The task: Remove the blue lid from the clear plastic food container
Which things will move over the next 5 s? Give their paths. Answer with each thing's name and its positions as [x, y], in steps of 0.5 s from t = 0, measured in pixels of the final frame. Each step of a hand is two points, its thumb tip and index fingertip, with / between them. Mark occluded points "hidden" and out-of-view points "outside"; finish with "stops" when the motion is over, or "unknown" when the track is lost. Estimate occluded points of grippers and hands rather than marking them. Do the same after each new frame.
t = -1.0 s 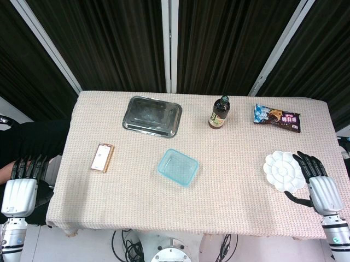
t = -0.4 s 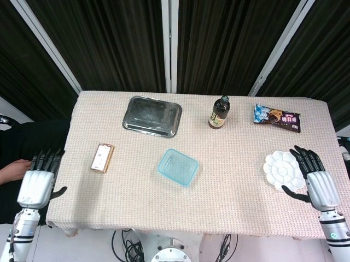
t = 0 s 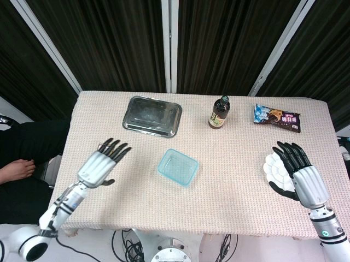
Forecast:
left robot hand: [114, 181]/[131, 148] [153, 179]/[177, 152] [161, 179]/[185, 153] [166, 179]/[186, 152] [169, 179]/[187, 151] [170, 179]/[187, 151] [170, 179]/[186, 151] [170, 179]/[186, 151] [169, 179]/[185, 150] [169, 181]/[185, 152] [160, 179]/[176, 147]
right robot hand: [269, 182]/[273, 147] [266, 185]/[270, 150] [266, 186]/[269, 151] [240, 189]/[235, 158] [210, 188]/[200, 162] [196, 188]/[187, 170] [191, 186]/[183, 170] [189, 185]/[182, 169] [189, 183]/[183, 168] [187, 178]/[184, 171] [186, 179]/[183, 174]

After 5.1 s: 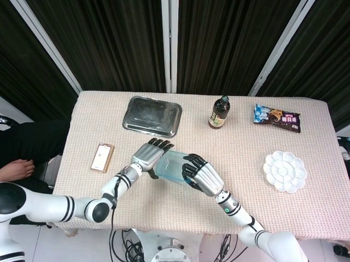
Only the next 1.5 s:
blue plastic lid: [176, 166] [187, 152] [215, 139] [212, 150]
left robot hand: [157, 178]/[174, 145] [132, 166]/[142, 131] [94, 162]/[94, 125] [73, 167]/[68, 129]
right robot hand: [186, 180]/[183, 175] [199, 170]/[195, 164] [225, 156]/[223, 146] [232, 166]/[230, 135]

